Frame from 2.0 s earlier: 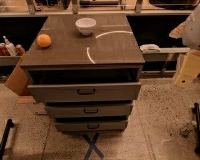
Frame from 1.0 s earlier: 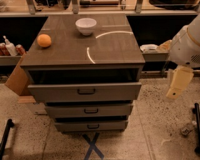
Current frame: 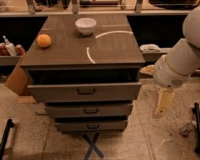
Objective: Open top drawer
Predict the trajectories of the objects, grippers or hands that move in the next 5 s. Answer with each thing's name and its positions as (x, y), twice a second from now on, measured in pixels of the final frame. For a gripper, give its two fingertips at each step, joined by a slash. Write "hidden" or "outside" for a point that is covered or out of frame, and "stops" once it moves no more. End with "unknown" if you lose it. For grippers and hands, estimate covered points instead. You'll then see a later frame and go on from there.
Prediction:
gray drawer with black handle: (85, 84) (85, 84) (85, 84) (85, 84) (85, 84) (85, 84) (85, 84) (85, 84) (85, 85) (85, 88) (85, 93)
robot gripper with yellow fingers: (141, 71)/(157, 117) (136, 76)/(151, 120) (131, 83)/(143, 124) (129, 82)/(139, 121) (127, 80)/(135, 118) (125, 79)/(133, 116) (120, 77)/(127, 112) (117, 77)/(125, 110) (115, 80)/(121, 107) (114, 86)/(118, 104) (114, 95)/(117, 103)

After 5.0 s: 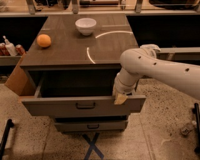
gray drawer with black handle: (85, 93) (85, 93) (85, 93) (85, 93) (85, 93) (85, 94) (85, 94) (85, 95) (84, 95) (84, 99) (84, 102)
robot gripper with yellow fingers: (114, 95)/(117, 103) (114, 95)/(116, 103) (114, 95)/(116, 103) (113, 91)/(118, 106) (111, 80)/(122, 114) (111, 81)/(122, 115) (109, 84)/(122, 118) (109, 89)/(121, 121) (109, 96)/(117, 120) (111, 102)/(115, 117) (111, 107)/(116, 119)

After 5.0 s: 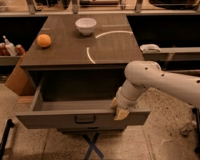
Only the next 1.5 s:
robot gripper with yellow fingers: (111, 107)/(116, 119) (111, 107)/(116, 120) (113, 98)/(123, 123) (114, 89)/(130, 126)

